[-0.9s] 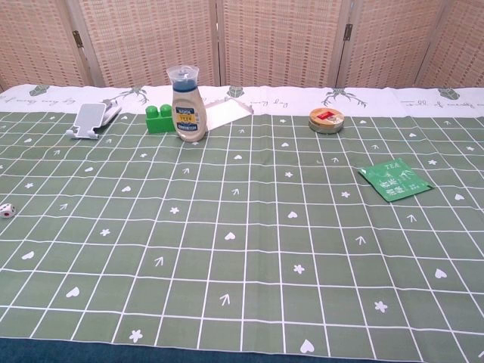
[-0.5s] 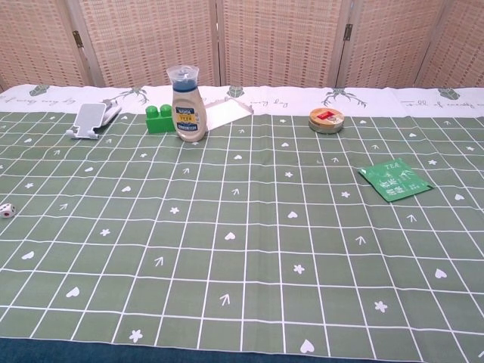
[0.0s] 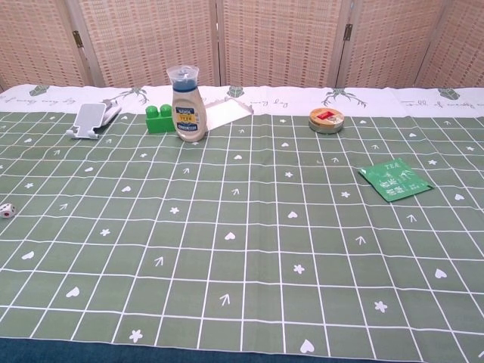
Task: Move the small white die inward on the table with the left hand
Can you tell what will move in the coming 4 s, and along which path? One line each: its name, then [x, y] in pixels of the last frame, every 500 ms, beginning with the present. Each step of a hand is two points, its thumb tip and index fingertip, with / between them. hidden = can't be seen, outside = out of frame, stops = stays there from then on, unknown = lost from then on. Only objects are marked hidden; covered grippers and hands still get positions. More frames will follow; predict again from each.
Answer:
small white die: [7, 211] [7, 211] [7, 211] [7, 211] [7, 211] [10, 210] [19, 206] [48, 162] [116, 167]
black robot hand: outside [0, 178]/[8, 148] [0, 204]/[10, 178] [0, 220]/[11, 197] [2, 219]/[12, 200] [5, 217]/[11, 201] [14, 212]/[19, 197] [43, 169]/[49, 154] [36, 71]/[60, 39]

